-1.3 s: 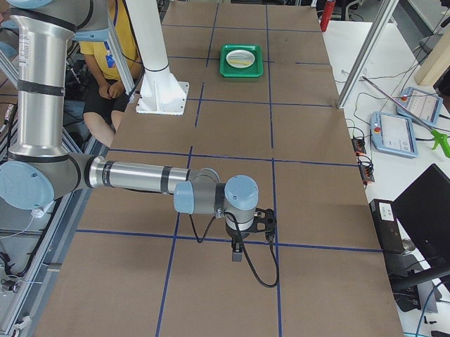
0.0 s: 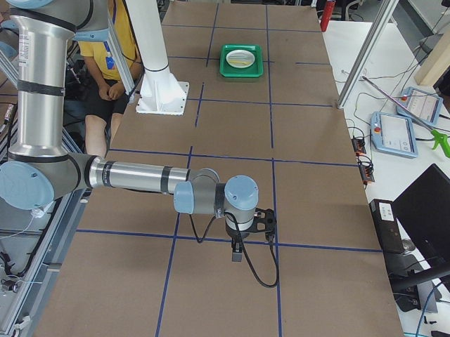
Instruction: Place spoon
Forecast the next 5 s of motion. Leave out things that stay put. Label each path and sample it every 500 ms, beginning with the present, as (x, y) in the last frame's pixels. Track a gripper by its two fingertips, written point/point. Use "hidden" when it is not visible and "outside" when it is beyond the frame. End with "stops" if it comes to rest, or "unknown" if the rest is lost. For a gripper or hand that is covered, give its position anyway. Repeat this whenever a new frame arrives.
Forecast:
right gripper: outside outside (252, 42)/(252, 40) (247, 59)/(247, 57) (244, 63)/(244, 61) (241, 64)/(241, 62) (241, 65)/(241, 63) (241, 64)/(241, 62) (241, 65)/(241, 63) (242, 67)/(242, 66) (243, 70)/(243, 68)

